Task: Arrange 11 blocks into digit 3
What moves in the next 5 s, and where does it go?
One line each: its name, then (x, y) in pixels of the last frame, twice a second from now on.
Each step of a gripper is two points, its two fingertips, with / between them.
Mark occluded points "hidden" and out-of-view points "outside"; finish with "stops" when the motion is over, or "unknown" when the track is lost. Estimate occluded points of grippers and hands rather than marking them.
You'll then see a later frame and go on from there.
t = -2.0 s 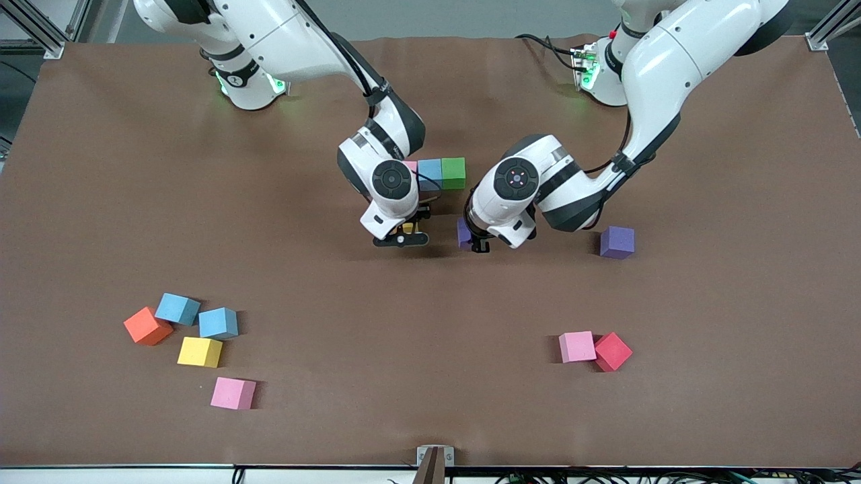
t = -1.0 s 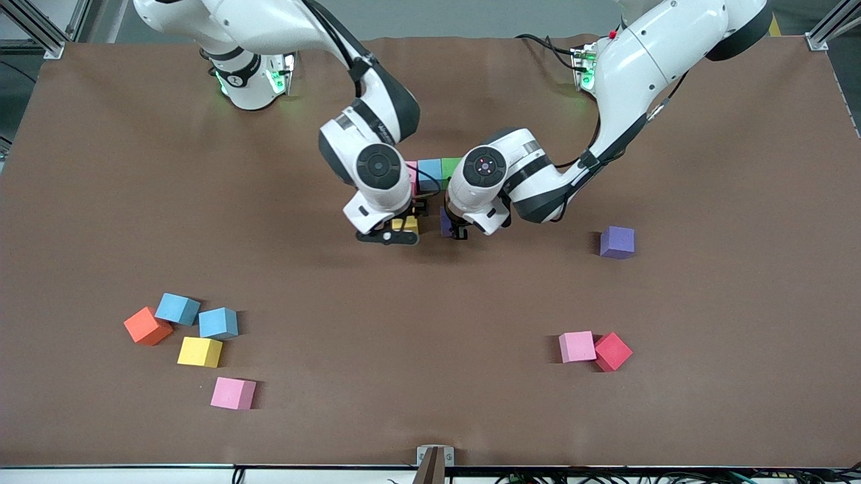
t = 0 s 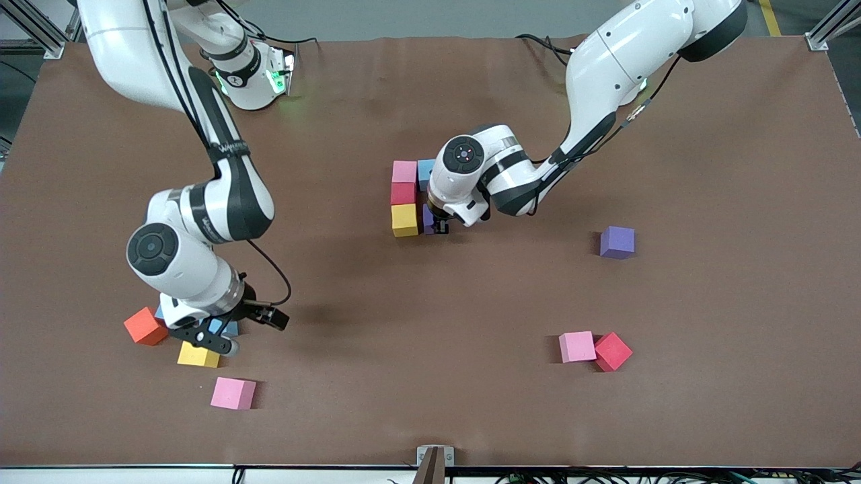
pink cube: (233, 393) (233, 393) (233, 393) (233, 393) (233, 393) (233, 393) (233, 393) (233, 393) (234, 393) (242, 391) (266, 376)
robot's left gripper: (436, 227)/(435, 208) (432, 226)/(431, 208) (431, 228)/(431, 209) (431, 229)/(430, 210) (431, 236)/(429, 203) (431, 232)/(430, 198) (509, 272)/(512, 234) (600, 292)/(606, 254) (632, 283)/(638, 246) (630, 271)/(633, 237) (628, 263)/(633, 229)
robot's right gripper: (245, 315)/(281, 327) (203, 365)/(242, 370) (200, 384)/(238, 389) (201, 396)/(239, 401) (198, 398)/(236, 402) (201, 399)/(240, 402) (206, 397)/(244, 400) (209, 396)/(247, 398) (216, 398)/(247, 398) (223, 399)/(246, 399) (252, 379)/(275, 377)

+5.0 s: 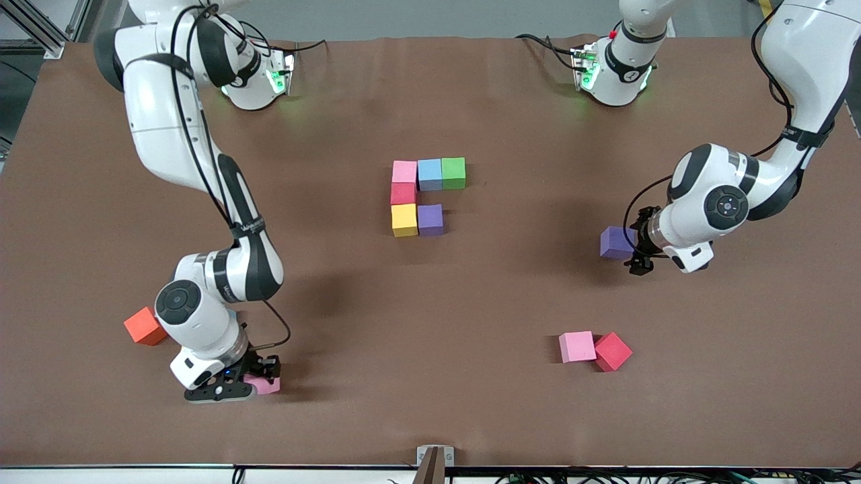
purple cube: (616, 242) (616, 242) (616, 242) (578, 245) (532, 236) (493, 226) (472, 218) (463, 214) (458, 216) stops
pink cube: (261, 379) (318, 346) (376, 299) (399, 275) (401, 266) (402, 263) (391, 272) (388, 273) (395, 264) (400, 254) (404, 250)
robot's left gripper: (629, 264)/(634, 230) (622, 258)/(627, 225) (616, 255)/(620, 233) (579, 258)/(581, 237) (531, 248)/(534, 226) (491, 236)/(494, 215) (468, 226)/(470, 205) (465, 224)/(464, 203) (461, 228)/(461, 207) stops
robot's right gripper: (248, 383)/(271, 381) (307, 348)/(329, 346) (362, 300)/(385, 299) (384, 281)/(406, 279) (388, 272)/(410, 270) (390, 266)/(412, 264) (377, 278)/(399, 277) (375, 279)/(397, 278) (386, 268)/(407, 267) (389, 258)/(410, 257) (393, 254)/(414, 252)

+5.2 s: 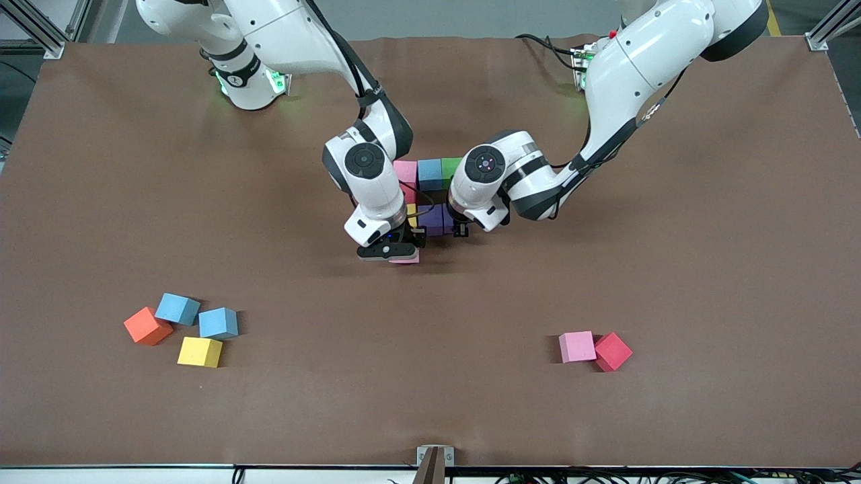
robot's left gripper: (456, 229)/(455, 209) (456, 232)/(456, 206) (455, 236)/(454, 203) (453, 234)/(453, 202) (456, 234)/(455, 200) (463, 245)/(463, 208) (496, 272)/(497, 233) (552, 304)/(559, 264) (593, 319)/(613, 285) (609, 331)/(640, 308) (619, 362)/(646, 338)
robot's right gripper: (394, 254)/(414, 252) (394, 253)/(415, 252) (394, 252)/(414, 251) (394, 252)/(414, 251) (394, 252)/(415, 251) (386, 249)/(420, 249) (387, 248)/(422, 248) (385, 244)/(423, 245) (273, 303)/(310, 317) (175, 326)/(216, 333) (172, 335)/(213, 331)

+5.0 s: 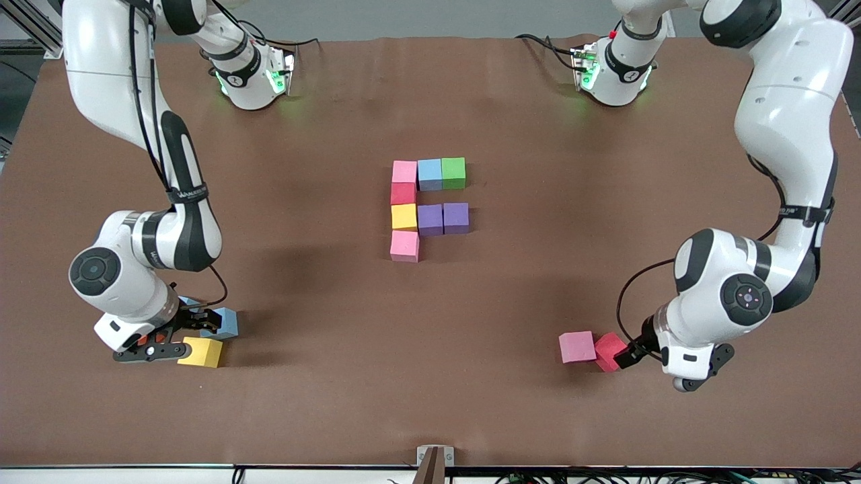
blue cube: (218, 323) (218, 323) (218, 323) (218, 323) (218, 323) (218, 323) (220, 324) (248, 337) (330, 311) (386, 280) (397, 277)
red cube: (612, 352) (612, 352) (611, 351) (614, 346) (624, 325) (630, 301) (613, 286) (590, 282) (564, 286) (543, 294) (532, 297)
robot's left gripper: (620, 359)/(648, 336) (611, 368)/(637, 345) (604, 369)/(629, 346) (605, 362)/(622, 348) (618, 342)/(638, 328) (623, 316)/(643, 301) (607, 302)/(628, 286) (579, 298)/(600, 282) (556, 301)/(575, 283) (540, 312)/(552, 290) (530, 316)/(539, 293)
robot's right gripper: (172, 334)/(213, 331) (188, 335)/(228, 329) (188, 334)/(227, 327) (191, 331)/(228, 323) (198, 329)/(235, 321) (199, 328)/(236, 320) (208, 328)/(232, 322) (223, 346)/(247, 337) (329, 315)/(353, 307) (372, 282)/(397, 279) (386, 277)/(409, 275)

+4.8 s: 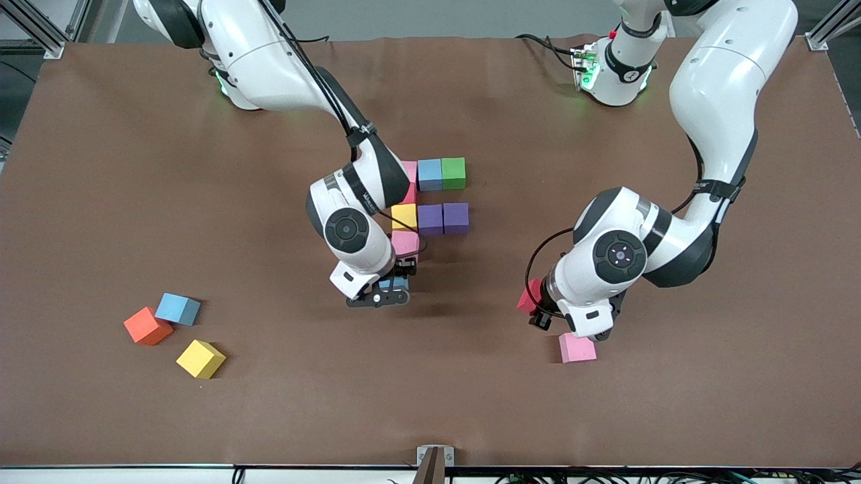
red cube: (535, 297) (526, 297) (522, 296) (519, 296) (518, 296) (518, 296) (518, 296) (518, 296) (518, 296) (513, 293) (482, 285)
robot's left gripper: (534, 315)/(544, 293) (527, 315)/(535, 292) (521, 313)/(531, 291) (518, 313)/(528, 291) (517, 313)/(527, 291) (517, 313)/(527, 291) (517, 313)/(527, 291) (517, 314)/(527, 292) (518, 314)/(527, 292) (514, 313)/(524, 290) (483, 302)/(487, 278)
robot's right gripper: (381, 277)/(405, 275) (391, 274)/(414, 273) (390, 274)/(413, 273) (393, 270)/(416, 270) (390, 269)/(413, 269) (390, 269)/(413, 269) (389, 270)/(411, 269) (391, 268)/(413, 267) (388, 268)/(416, 267) (385, 271)/(421, 270) (330, 286)/(372, 290)

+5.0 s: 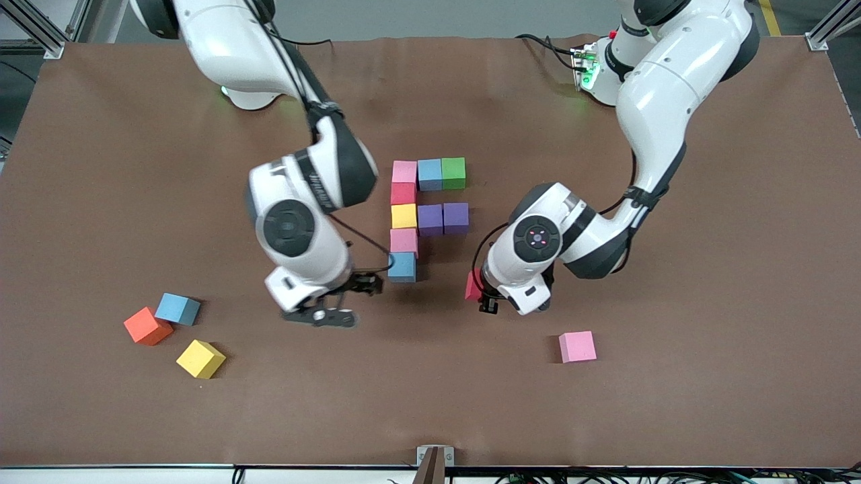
red cube: (480, 285) (454, 276) (443, 272) (436, 270) (431, 268) stops
robot's left gripper: (482, 301)/(485, 278) (458, 290)/(458, 268) (446, 284)/(446, 263) (437, 283)/(437, 262) (435, 281)/(435, 260) (433, 279)/(433, 259) (432, 279)/(432, 259) (433, 286)/(433, 254) (432, 286)/(433, 253) (449, 290)/(452, 255) (503, 323)/(513, 285)
robot's right gripper: (325, 288)/(368, 292) (190, 310)/(233, 325) (75, 297)/(123, 309) outside/(51, 258) outside/(52, 221) (8, 215)/(65, 218) (23, 209)/(78, 211) stops

